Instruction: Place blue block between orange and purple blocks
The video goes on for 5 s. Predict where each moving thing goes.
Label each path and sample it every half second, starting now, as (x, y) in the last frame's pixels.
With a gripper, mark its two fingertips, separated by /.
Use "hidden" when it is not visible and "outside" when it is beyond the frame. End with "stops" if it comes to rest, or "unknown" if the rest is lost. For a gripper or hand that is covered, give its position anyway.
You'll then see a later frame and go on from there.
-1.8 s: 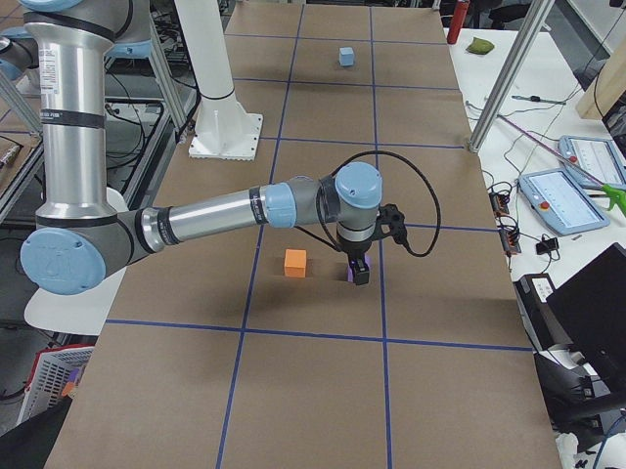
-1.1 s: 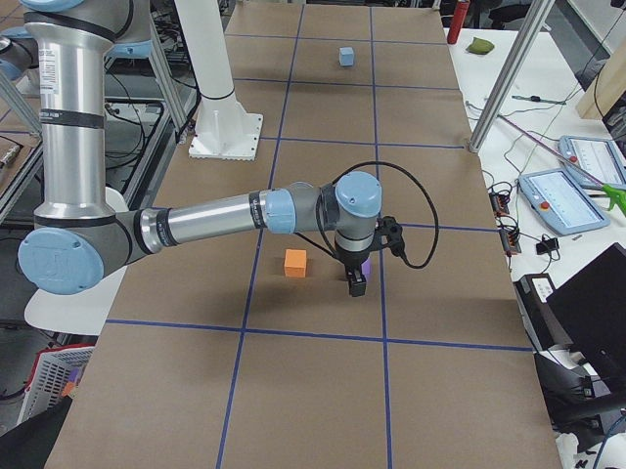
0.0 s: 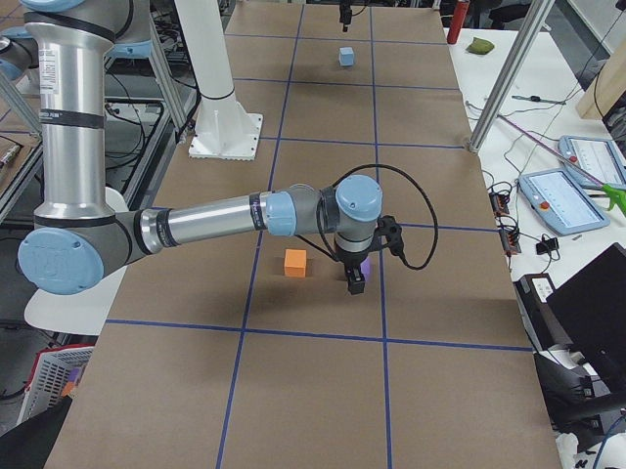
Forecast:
robot's left gripper: (337, 31)/(340, 39) (339, 44)/(344, 52) (339, 57)/(343, 66) (340, 58)/(343, 67) (341, 56)/(343, 66) (346, 53)/(345, 62) (357, 56)/(354, 66) (359, 55)/(356, 64) (358, 53)/(355, 64) (356, 54)/(353, 64) (354, 58)/(352, 64)
robot's right gripper: (343, 257)/(352, 289) (342, 256)/(351, 288) (342, 257)/(350, 289) (338, 259)/(345, 291) (334, 258)/(340, 291) (332, 257)/(338, 290) (331, 256)/(337, 289) (330, 255)/(336, 288) (330, 253)/(336, 286) stops

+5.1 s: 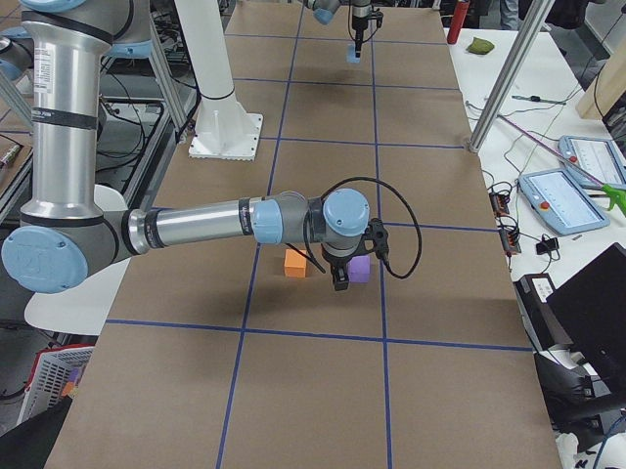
light blue block: (353, 54) (346, 90) (339, 127) (329, 152) (323, 162) (325, 164) hidden (326, 164) stops
robot's left gripper: (354, 58)/(353, 64) (351, 83)/(351, 88) (348, 128)/(349, 136) (330, 155)/(330, 164) (326, 161)/(326, 170) (329, 152)/(328, 167) (345, 128)/(346, 141) (351, 88)/(351, 99) (348, 82)/(348, 93) stops
robot's right gripper: (331, 249)/(337, 282) (331, 245)/(338, 277) (332, 243)/(339, 275) (330, 237)/(338, 269) (329, 229)/(338, 259) (335, 206)/(339, 234) (335, 175)/(334, 198) (327, 144)/(324, 164) (331, 144)/(328, 163) (324, 153)/(324, 170) (323, 159)/(326, 175)

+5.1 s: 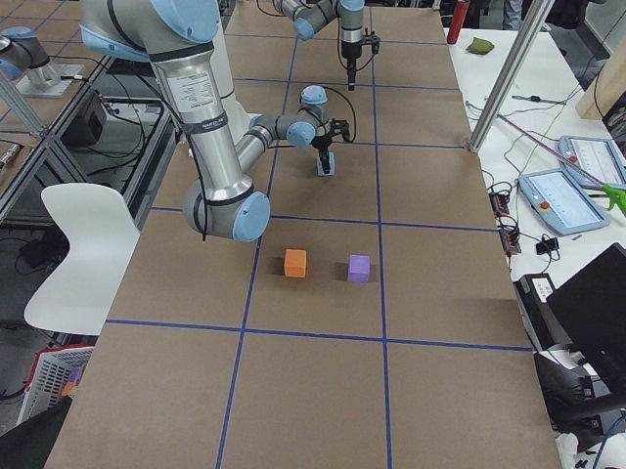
light blue block: (326, 164) (325, 200) (325, 236) (326, 256) (327, 260) stops
robot's left gripper: (348, 85)/(348, 95) (348, 85)/(348, 96) (347, 86)/(347, 97) (346, 87)/(347, 97) (346, 87)/(347, 98) (345, 88)/(346, 99) (344, 88)/(345, 99) (346, 64)/(346, 73) (350, 18)/(345, 27) outside/(350, 2) outside
robot's right gripper: (324, 159)/(327, 174) (328, 161)/(330, 172) (332, 219)/(333, 234) (321, 254)/(320, 269) (333, 257)/(332, 272) (331, 258)/(330, 274) (330, 252)/(329, 274) (329, 242)/(326, 269) (340, 258)/(339, 290) (345, 265)/(347, 299) (341, 270)/(342, 304)

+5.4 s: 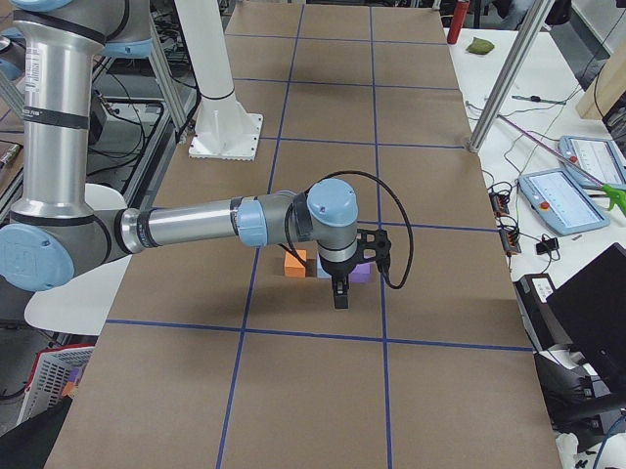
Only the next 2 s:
robot's left gripper: outside/(346, 0) outside outside stops
robot's right gripper: (341, 269)/(343, 303) (346, 266)/(348, 299) (349, 265)/(352, 298) (348, 266)/(352, 299) (351, 261)/(355, 293)

